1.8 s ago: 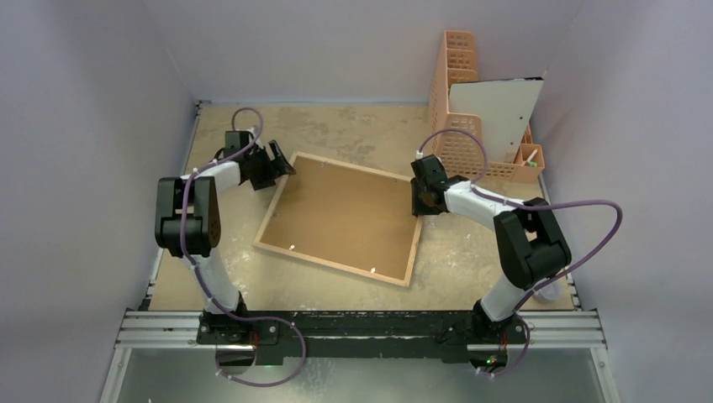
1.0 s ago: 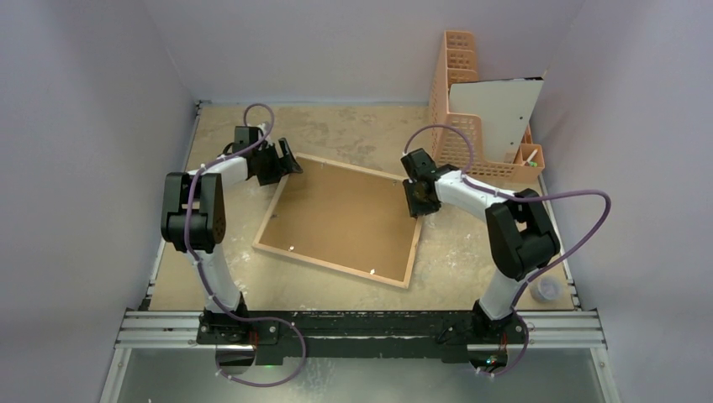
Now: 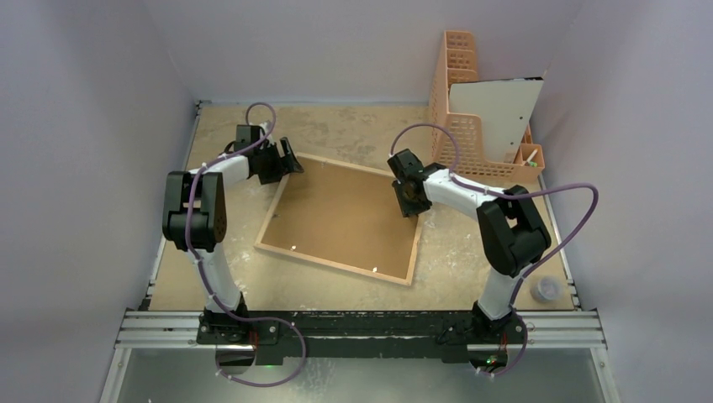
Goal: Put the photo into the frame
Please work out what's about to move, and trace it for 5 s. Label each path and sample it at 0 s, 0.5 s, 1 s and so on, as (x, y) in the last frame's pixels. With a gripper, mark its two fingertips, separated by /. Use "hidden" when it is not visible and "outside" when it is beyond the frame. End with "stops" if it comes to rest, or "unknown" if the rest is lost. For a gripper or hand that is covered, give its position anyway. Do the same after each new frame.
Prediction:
robot's left gripper: (283, 178)/(303, 170) (283, 178)/(303, 170) (283, 178)/(303, 170) (283, 178)/(303, 170) (283, 178)/(303, 170) (273, 173)/(295, 163) (240, 147)/(266, 134) (235, 148)/(262, 135) (241, 155)/(267, 142) (251, 217)/(273, 199) (273, 232)/(289, 213)
robot's right gripper: (410, 214)/(418, 211) (416, 211)/(429, 208) (417, 214)/(426, 212) (423, 209)/(424, 209) (416, 205)/(427, 204) (392, 185)/(407, 182) (336, 246)/(348, 234) (331, 272)/(339, 258) (328, 263)/(329, 261) (316, 253)/(317, 252) (308, 241)/(309, 239)

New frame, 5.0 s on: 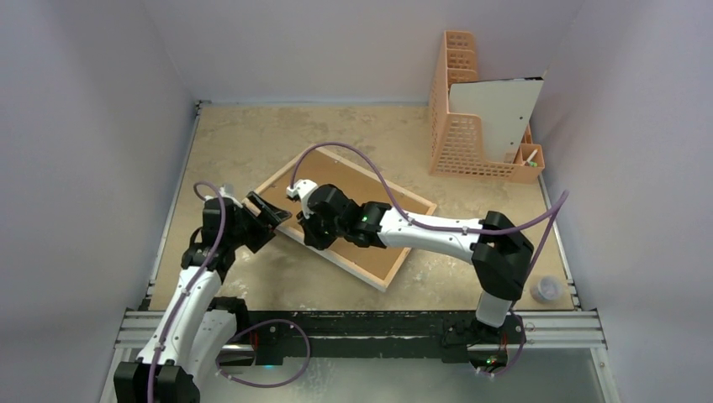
picture frame with photo: (344, 209) (340, 206) (336, 203) (335, 199) (335, 198) (339, 199) (344, 189) (359, 168) (364, 153) (369, 146) (367, 146)
robot's left gripper: (274, 232)/(289, 214) (285, 218)/(289, 210) (285, 211)/(289, 205) (282, 187)/(286, 180) (281, 184)/(285, 177) (277, 187)/(287, 167) (238, 145)/(259, 120) (213, 145)/(240, 120) (231, 153)/(259, 132) (241, 154)/(269, 135) (244, 155)/(271, 136)
robot's right gripper: (307, 240)/(309, 238) (301, 234)/(302, 232) (289, 223)/(309, 208) (290, 222)/(312, 201) (310, 221)/(320, 211) (319, 217)/(324, 211) (326, 187)/(332, 181) (346, 155)/(353, 151) (354, 131)/(360, 129) (380, 114)/(384, 114) (372, 114)/(376, 115)

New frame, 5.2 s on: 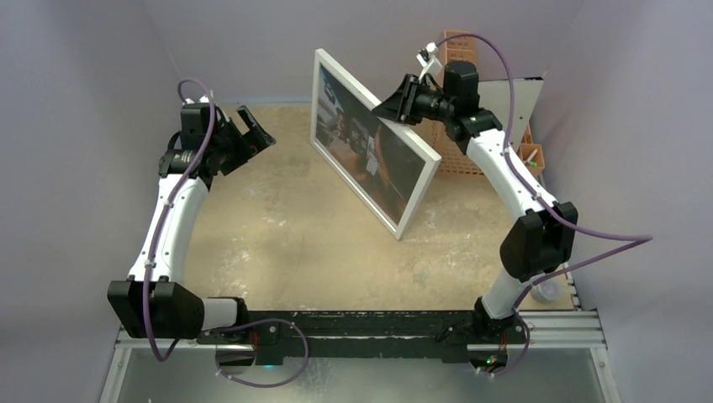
picture frame with photo: (365, 146) (369, 142) (363, 148) (340, 176) (321, 204) (318, 212) (320, 214) (322, 217) (320, 215) stops
robot's left gripper: (246, 159)/(274, 140) (249, 159)/(277, 142) (251, 160)/(277, 142) (252, 161)/(279, 144) (259, 153)/(286, 140) (247, 149)/(273, 137) (247, 154)/(272, 144) (248, 162)/(273, 153) (250, 159)/(273, 149) (254, 164)/(275, 153) (255, 188)/(275, 172)
robot's right gripper: (372, 113)/(376, 114) (374, 109)/(386, 107) (379, 110)/(384, 109) (371, 144)/(374, 144) (358, 181)/(361, 181) (358, 193)/(365, 193) (357, 183)/(375, 183) (374, 164)/(397, 165) (395, 225)/(415, 234) (384, 232)/(402, 243) (388, 196)/(406, 205)

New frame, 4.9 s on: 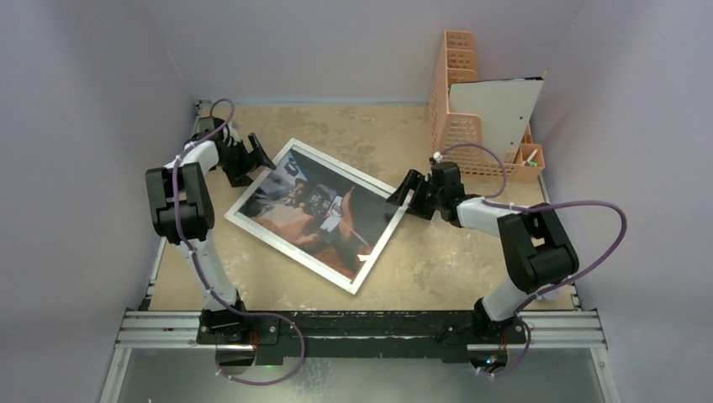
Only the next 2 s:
picture frame with photo: (320, 210) (326, 216) (333, 222) stops
robot's left gripper: (255, 184)/(276, 169) (256, 220)/(276, 200) (237, 214)/(262, 194) (203, 178)/(234, 159) (169, 165)/(207, 144)
robot's right gripper: (387, 200)/(405, 210) (391, 182)/(410, 188) (413, 158)/(433, 168) (453, 163)/(480, 181) (501, 153)/(529, 178)

